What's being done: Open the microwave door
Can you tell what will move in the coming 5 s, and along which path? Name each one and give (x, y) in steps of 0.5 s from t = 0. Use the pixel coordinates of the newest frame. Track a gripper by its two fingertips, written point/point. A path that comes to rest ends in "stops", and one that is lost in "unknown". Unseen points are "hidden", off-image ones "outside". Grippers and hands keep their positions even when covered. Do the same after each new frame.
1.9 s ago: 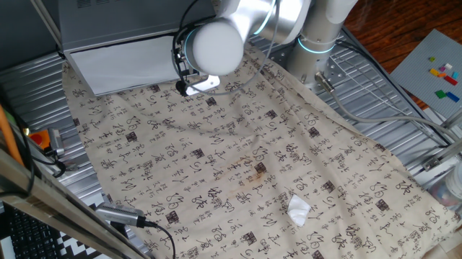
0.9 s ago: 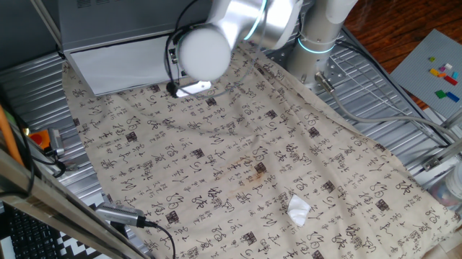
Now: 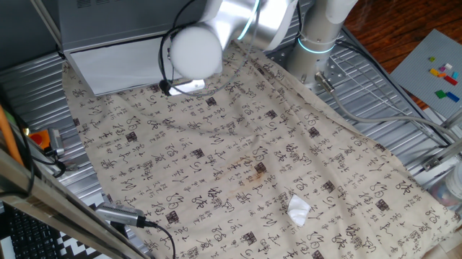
gripper: (189, 50)/(186, 51) (189, 50)/(186, 51) (189, 50)/(186, 51) (189, 51)/(185, 51) (189, 52)/(185, 52) (189, 52)/(185, 52) (188, 53)/(184, 53) (188, 53)/(184, 53) (188, 53)/(184, 54) (188, 55)/(184, 55) (188, 60)/(184, 60)

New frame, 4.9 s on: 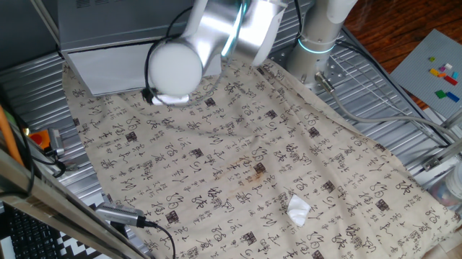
gripper: (188, 58)/(184, 59) (188, 61)/(184, 61) (185, 64)/(181, 64) (185, 66)/(176, 65) (183, 68)/(171, 66) (180, 65)/(174, 64) (178, 59)/(178, 59) (179, 63)/(179, 63) (181, 76)/(181, 76) (187, 93)/(187, 93) (192, 104)/(192, 104)

